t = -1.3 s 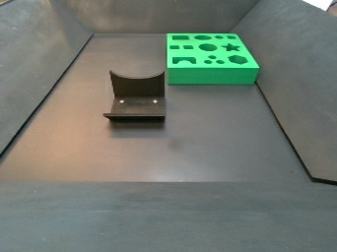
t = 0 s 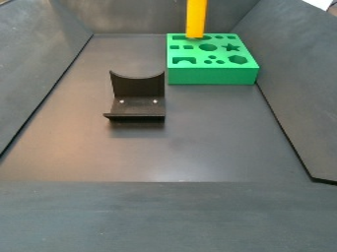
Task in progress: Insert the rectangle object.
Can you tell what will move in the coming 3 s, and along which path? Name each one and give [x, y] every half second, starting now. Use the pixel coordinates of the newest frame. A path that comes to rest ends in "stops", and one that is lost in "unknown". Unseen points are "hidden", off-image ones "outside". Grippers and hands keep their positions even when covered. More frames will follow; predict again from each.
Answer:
yellow rectangular block: [196, 14] [185, 16] [179, 15] [182, 16] [183, 18] [182, 23] [181, 26]

